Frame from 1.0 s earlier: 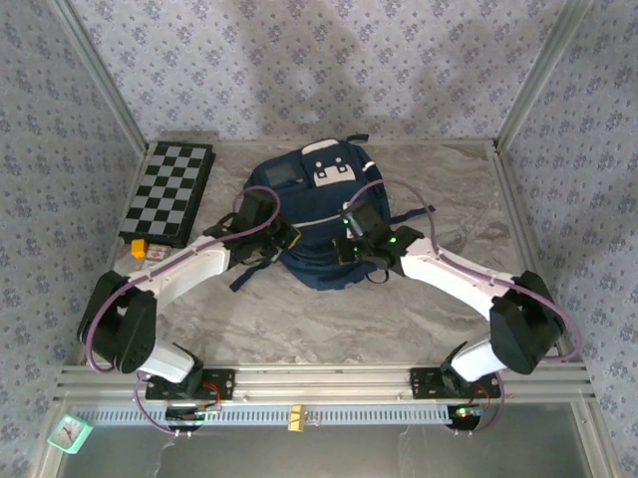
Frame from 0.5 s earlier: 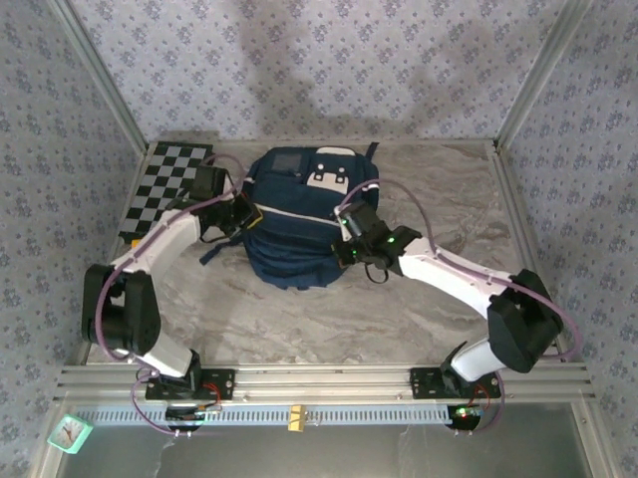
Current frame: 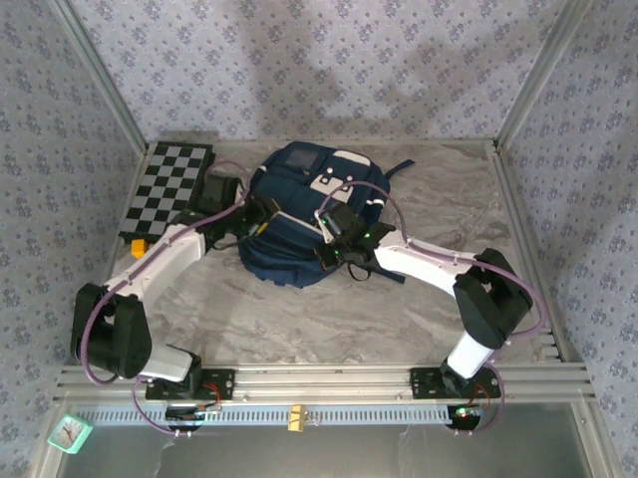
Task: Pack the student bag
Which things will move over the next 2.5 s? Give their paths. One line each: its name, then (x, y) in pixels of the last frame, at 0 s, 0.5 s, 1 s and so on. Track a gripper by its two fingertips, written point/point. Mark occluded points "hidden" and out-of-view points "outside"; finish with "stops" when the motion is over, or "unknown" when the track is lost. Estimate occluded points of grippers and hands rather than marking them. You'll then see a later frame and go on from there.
left gripper: (268, 220)/(262, 227) (283, 243)/(278, 249) (284, 250)/(279, 255) (268, 243)/(264, 248) (225, 220)/(222, 230) (210, 250)/(211, 264)
right gripper: (321, 259)/(324, 264) (312, 260)/(316, 265) (329, 259)/(332, 264) (352, 241)/(354, 247) (412, 214)/(409, 227) (430, 237)/(428, 249)

